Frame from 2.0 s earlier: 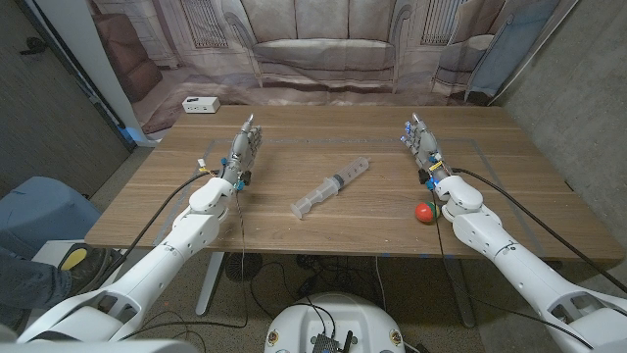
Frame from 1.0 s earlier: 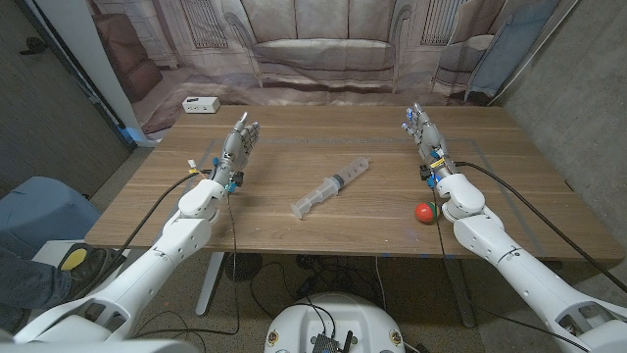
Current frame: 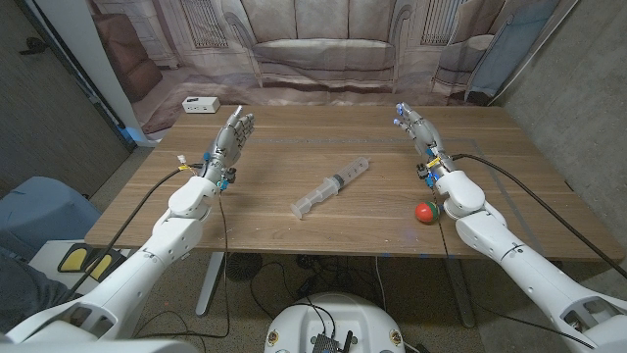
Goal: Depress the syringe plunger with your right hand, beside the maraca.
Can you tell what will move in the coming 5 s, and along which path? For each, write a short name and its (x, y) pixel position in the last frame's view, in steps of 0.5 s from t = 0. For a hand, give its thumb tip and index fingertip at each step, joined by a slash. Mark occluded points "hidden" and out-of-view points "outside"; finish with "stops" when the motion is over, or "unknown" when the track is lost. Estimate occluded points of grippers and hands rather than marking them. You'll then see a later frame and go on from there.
left robot hand: (240, 106)/(251, 115) (237, 109)/(247, 118) (236, 112)/(246, 120) (235, 113)/(245, 120) (234, 114)/(244, 121) (233, 115)/(243, 121) (232, 116)/(241, 122) (231, 117)/(240, 122) stops
right robot hand: (404, 104)/(398, 106) (395, 106)/(392, 102) (388, 109)/(387, 101) (381, 112)/(382, 100) (375, 115)/(377, 100) (372, 119)/(376, 98) (371, 124)/(373, 100) (369, 132)/(368, 106) (366, 141)/(363, 112) (364, 148)/(357, 119) (362, 155)/(351, 126)

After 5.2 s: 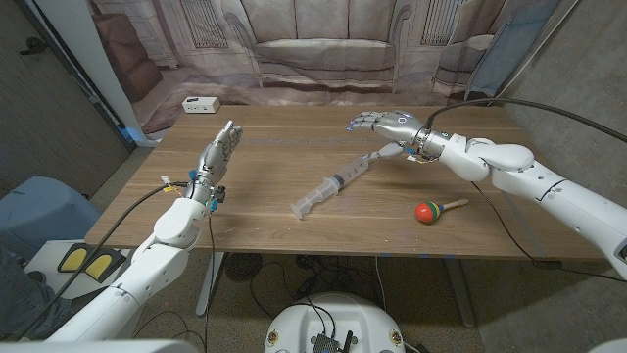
right robot hand: (362, 158)/(348, 128) (360, 164)/(343, 136) (358, 167)/(338, 141) (358, 171)/(335, 146) (357, 175)/(333, 151) (356, 178)/(331, 156) (355, 179)/(331, 159) (354, 179)/(330, 162) (354, 182)/(331, 166) (354, 184)/(332, 169) (353, 183)/(334, 171)

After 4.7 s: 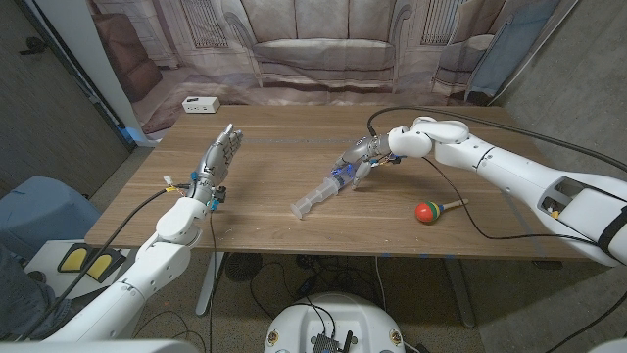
large clear plastic syringe: (332, 186) (332, 186) (331, 185) (331, 185) (330, 182) (328, 177) (328, 167) (328, 158) (329, 151) (330, 143) (334, 135)
left robot hand: (231, 125)/(240, 131) (230, 125)/(239, 131) (230, 124)/(239, 131) (229, 125)/(239, 132) (230, 125)/(239, 132) (230, 125)/(240, 131) (232, 123)/(241, 130) (232, 121)/(242, 128) (231, 119)/(241, 125) (233, 114)/(243, 120) (235, 109)/(245, 115)
right robot hand: (354, 184)/(333, 171) (353, 183)/(335, 171) (353, 182)/(336, 172) (354, 182)/(338, 172) (353, 180)/(337, 168) (351, 176)/(336, 163) (349, 170)/(337, 155) (348, 165)/(340, 149) (348, 161)/(343, 145) (350, 156)/(346, 140) (352, 152)/(350, 136)

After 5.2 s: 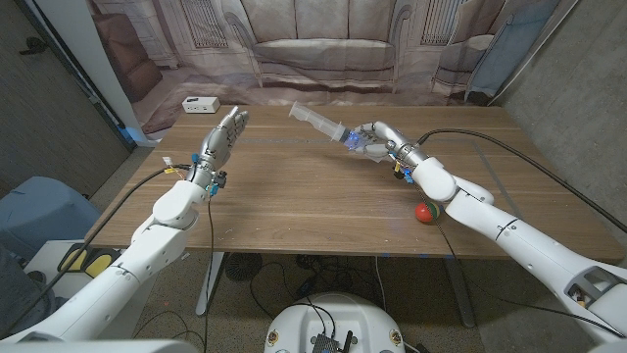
large clear plastic syringe: (336, 132) (341, 125) (345, 120) stops
left robot hand: (236, 107)/(246, 113) (240, 98)/(248, 103) (245, 86)/(252, 90) (256, 78)/(263, 80) (268, 74)/(274, 75) (278, 72)/(285, 73) (286, 73)/(293, 73) (291, 75)/(298, 74) (297, 80)/(302, 76) (300, 81)/(303, 76) (302, 83)/(305, 77)
right robot hand: (353, 150)/(352, 134) (354, 147)/(356, 130) (357, 143)/(361, 127) (358, 141)/(362, 125) (357, 140)/(360, 124) stops

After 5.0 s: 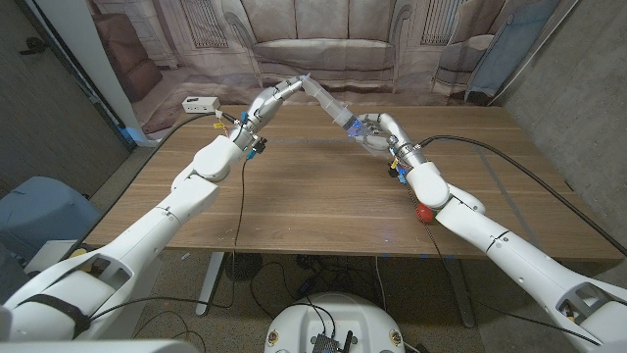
large clear plastic syringe: (344, 117) (345, 117) (347, 117) (348, 118) (349, 118) (350, 119) (352, 120) (353, 120) (355, 121) (356, 122) (359, 124)
left robot hand: (302, 83)/(305, 77) (304, 85)/(306, 80) (306, 88)/(308, 82) (308, 90)/(310, 85) (310, 91)/(313, 86) (312, 93)/(315, 87) (316, 97)/(320, 91) (319, 100)/(323, 94) (323, 102)/(326, 96) (326, 104)/(330, 98) (331, 107)/(334, 101)

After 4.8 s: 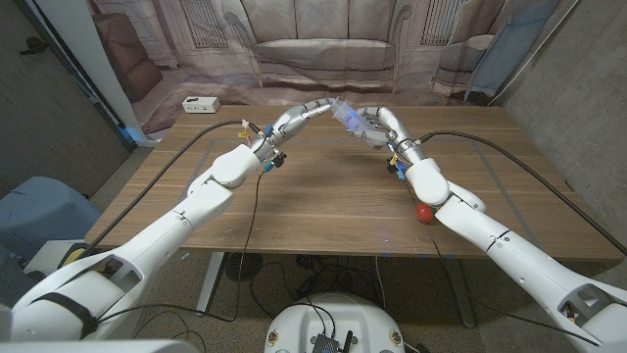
left robot hand: (330, 106)/(333, 100) (332, 108)/(335, 102) (333, 109)/(336, 103) (332, 110)/(335, 104) (329, 109)/(334, 104) (325, 107)/(330, 101) (317, 104)/(322, 99) (310, 101)/(313, 96) (300, 97)/(301, 93) (290, 94)/(291, 94) (279, 95)/(284, 97)

